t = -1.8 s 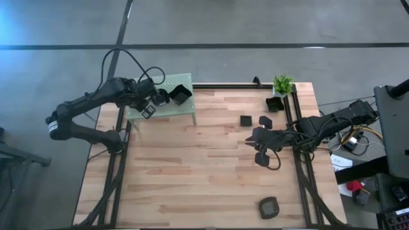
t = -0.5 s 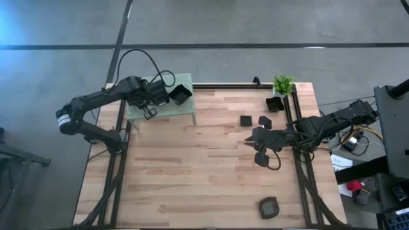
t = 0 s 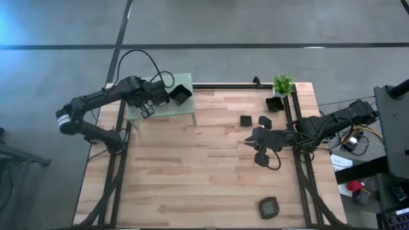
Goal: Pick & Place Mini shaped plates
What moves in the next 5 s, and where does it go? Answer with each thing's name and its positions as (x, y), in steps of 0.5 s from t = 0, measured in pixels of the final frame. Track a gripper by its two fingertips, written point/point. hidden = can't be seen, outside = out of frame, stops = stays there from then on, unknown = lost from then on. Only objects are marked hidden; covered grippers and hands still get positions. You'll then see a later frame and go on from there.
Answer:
robot's left gripper: (138, 98)/(138, 98) (138, 96)/(138, 96) (137, 94)/(139, 97) (147, 98)/(148, 100) (164, 123)/(164, 123) (176, 154)/(176, 155) (187, 165)/(187, 165) stops
robot's right gripper: (245, 143)/(245, 141) (245, 143)/(245, 141) (245, 143)/(245, 141) (245, 143)/(245, 141) (245, 143)/(245, 141) (245, 140)/(246, 138) (259, 125)/(260, 123) (270, 113)/(272, 112) (269, 106)/(270, 105) (267, 107)/(269, 106) (264, 110)/(270, 106)

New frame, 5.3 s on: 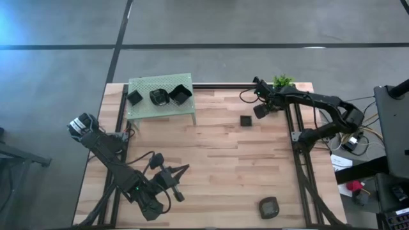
flared square black dish: (275, 104) (275, 104) (275, 104) (263, 111) (252, 119) (241, 127) (233, 137) (230, 141) stops
robot's left gripper: (189, 165)/(189, 165) (189, 166)/(189, 166) (189, 166)/(189, 166) (189, 166)/(189, 166) (189, 166)/(189, 166) (189, 165)/(189, 165) (189, 165)/(189, 165) (189, 165)/(189, 165) (189, 165)/(189, 165) (195, 162)/(195, 162) (207, 157)/(207, 157)
robot's right gripper: (266, 110)/(273, 107) (263, 111)/(269, 108) (266, 110)/(268, 109) (268, 110)/(268, 110) (258, 114)/(258, 114) (240, 138)/(240, 138) (233, 145)/(233, 145) (232, 148)/(232, 148) (232, 151)/(233, 147) (234, 151)/(234, 147) (245, 142)/(245, 138)

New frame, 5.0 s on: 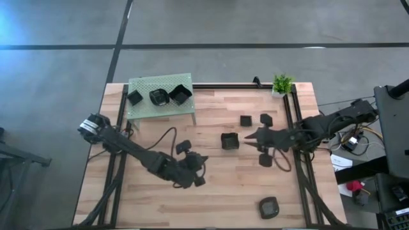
flared square black dish: (230, 141) (230, 141) (230, 141) (230, 141) (230, 141) (230, 141) (230, 141) (229, 143) (229, 143) (216, 127) (200, 108)
robot's left gripper: (207, 157)/(207, 157) (214, 156)/(214, 157) (215, 142)/(218, 144) (221, 142)/(224, 143) (221, 142)/(223, 144) (220, 143)/(223, 144) (220, 142)/(223, 143) (220, 142)/(221, 142) (222, 140)/(222, 140) (215, 128)/(215, 128) (188, 102)/(188, 102)

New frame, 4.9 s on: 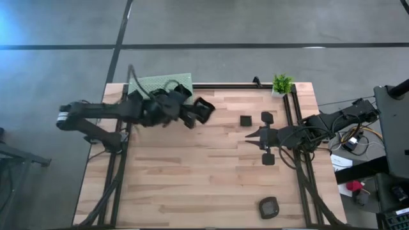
flared square black dish: (203, 111) (191, 100) (182, 92) stops
robot's left gripper: (194, 107)/(194, 107) (173, 88)/(173, 88) (174, 87)/(174, 87) (174, 88)/(174, 88) (173, 87)/(175, 89) (169, 75)/(171, 77) (183, 101)/(184, 104) (188, 135)/(189, 138) (196, 145)/(197, 148) stops
robot's right gripper: (246, 141)/(246, 138) (246, 141)/(246, 138) (246, 141)/(246, 138) (246, 141)/(246, 138) (246, 141)/(246, 138) (247, 141)/(247, 138) (255, 155)/(255, 152) (266, 172)/(265, 170) (268, 192)/(266, 190) (265, 199)/(263, 197) (266, 200)/(264, 198)

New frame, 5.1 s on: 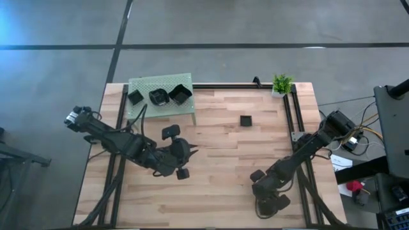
rounded black dish: (268, 207) (267, 207) (250, 188) (234, 173) (226, 168) (218, 163) stops
robot's left gripper: (197, 146)/(197, 149) (197, 146)/(197, 149) (197, 146)/(198, 149) (198, 147)/(199, 150) (199, 147)/(199, 150) (198, 148)/(199, 151) (198, 148)/(199, 151) (197, 150)/(197, 153) (198, 154)/(198, 156) (198, 153)/(199, 155) (205, 157)/(206, 159)
robot's right gripper: (266, 200)/(264, 198) (266, 200)/(266, 200) (248, 182)/(248, 182) (229, 153)/(229, 153) (220, 152)/(220, 152) (218, 153)/(218, 153) (217, 156)/(217, 153) (227, 155)/(226, 150) (238, 155)/(236, 149) stops

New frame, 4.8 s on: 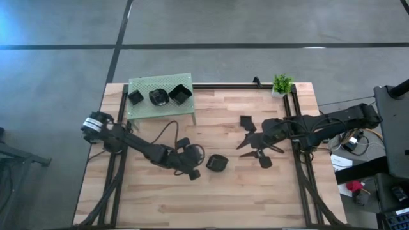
rounded black dish: (217, 163) (217, 163) (217, 163) (217, 163) (218, 163) (218, 164) (214, 157) (204, 135) (187, 121) (170, 109) (159, 101)
robot's left gripper: (201, 155)/(202, 157) (209, 155)/(210, 157) (211, 153)/(212, 155) (211, 154)/(212, 155) (211, 157)/(213, 159) (213, 158)/(213, 158) (211, 149)/(211, 149) (199, 131)/(199, 131) (177, 105)/(177, 105) (158, 96)/(158, 96) (150, 97)/(150, 97)

